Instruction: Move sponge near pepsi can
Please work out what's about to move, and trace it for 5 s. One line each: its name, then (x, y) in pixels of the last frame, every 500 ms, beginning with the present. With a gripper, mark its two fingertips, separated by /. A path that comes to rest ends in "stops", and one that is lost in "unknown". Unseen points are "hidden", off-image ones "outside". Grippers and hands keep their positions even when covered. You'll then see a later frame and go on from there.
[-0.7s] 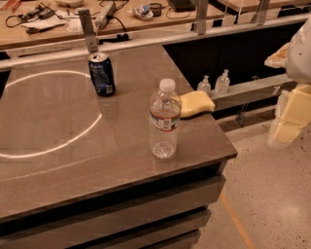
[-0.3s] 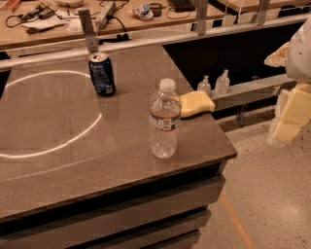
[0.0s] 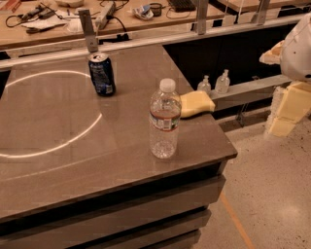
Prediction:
yellow sponge: (195, 105) (195, 105) (195, 105) (195, 105) (195, 105) (195, 105) (195, 105) (193, 107) (182, 101) (167, 92) (153, 84)
robot gripper: (261, 60)/(270, 137) (244, 53)/(253, 119) (226, 56)/(240, 112) (220, 64)/(235, 114) (211, 72)/(227, 119) (201, 79)/(218, 125) (191, 85)/(206, 123) (189, 92)/(199, 115) (178, 91)/(185, 106) (164, 85)/(169, 96) (151, 77)/(154, 88)

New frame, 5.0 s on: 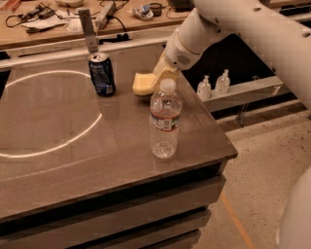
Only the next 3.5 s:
yellow sponge: (153, 84) (143, 82) (138, 82) (135, 85) (134, 88) stops
robot gripper: (151, 77)/(154, 88) (143, 75)/(145, 85) (138, 76)/(138, 86) (135, 78)/(135, 88) (135, 80)/(134, 91) (140, 75)/(136, 93) (155, 61)/(146, 91) (165, 52)/(153, 90)

